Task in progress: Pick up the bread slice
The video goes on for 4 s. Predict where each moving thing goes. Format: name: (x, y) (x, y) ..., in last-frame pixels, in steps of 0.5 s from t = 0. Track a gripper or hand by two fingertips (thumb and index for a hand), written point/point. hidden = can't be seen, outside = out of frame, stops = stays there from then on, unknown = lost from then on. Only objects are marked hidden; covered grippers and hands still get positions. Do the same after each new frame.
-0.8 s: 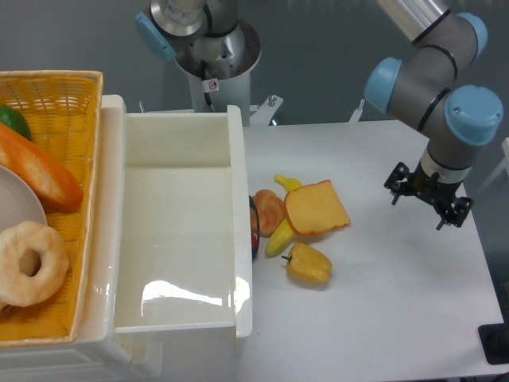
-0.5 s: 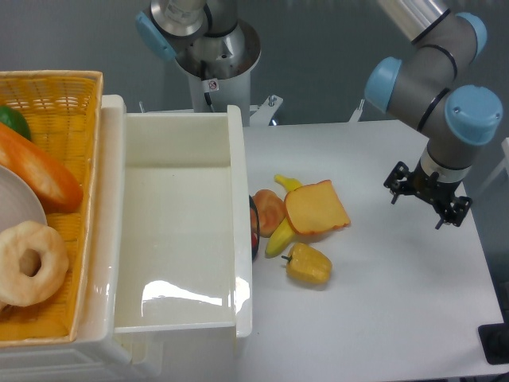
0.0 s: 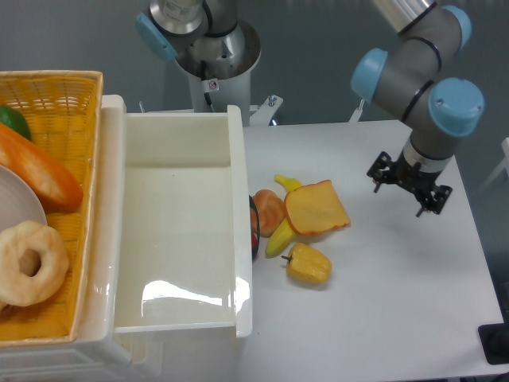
bread slice: (316, 208) (316, 208) (316, 208) (316, 208) (316, 208) (313, 207) (312, 208) (327, 214) (369, 218)
yellow banana: (288, 216) (288, 216) (288, 216) (288, 216) (288, 216) (284, 213) (276, 210) stops
round bread roll: (266, 212) (266, 212) (266, 212) (266, 212) (266, 212) (262, 210) (253, 206) (249, 205) (249, 205)
white drawer unit: (131, 237) (129, 237) (127, 236) (121, 234) (118, 232) (116, 229) (115, 227) (112, 221) (111, 218)
yellow wicker basket: (45, 205) (43, 201) (41, 197) (38, 189) (37, 184) (36, 180) (36, 177) (35, 169) (34, 166)
orange baguette: (36, 169) (35, 166) (33, 163) (30, 156) (29, 152) (28, 148) (27, 146) (26, 138) (25, 135)
pale bagel: (30, 263) (26, 261) (22, 258) (13, 249) (10, 243) (7, 238) (6, 236) (5, 227) (4, 222)
green pepper: (11, 125) (12, 122) (12, 119) (14, 111) (14, 107) (15, 103) (15, 100) (14, 94) (14, 91)
grey plate: (14, 207) (12, 203) (10, 200) (7, 191) (6, 185) (5, 181) (4, 178) (3, 170) (2, 166)
human hand: outside outside (63, 374)/(24, 380) (51, 365)/(16, 368) (47, 360)/(13, 364) (67, 372)/(9, 363) (104, 368)/(29, 358) (122, 354)/(45, 347) outside
gripper: (419, 212)/(380, 190) (382, 181)/(345, 161) (345, 186)/(310, 166) (321, 188)/(286, 169) (309, 204)/(274, 186) (309, 211)/(274, 193) (293, 205)/(292, 205) (306, 207)/(306, 207) (362, 213)/(362, 213)

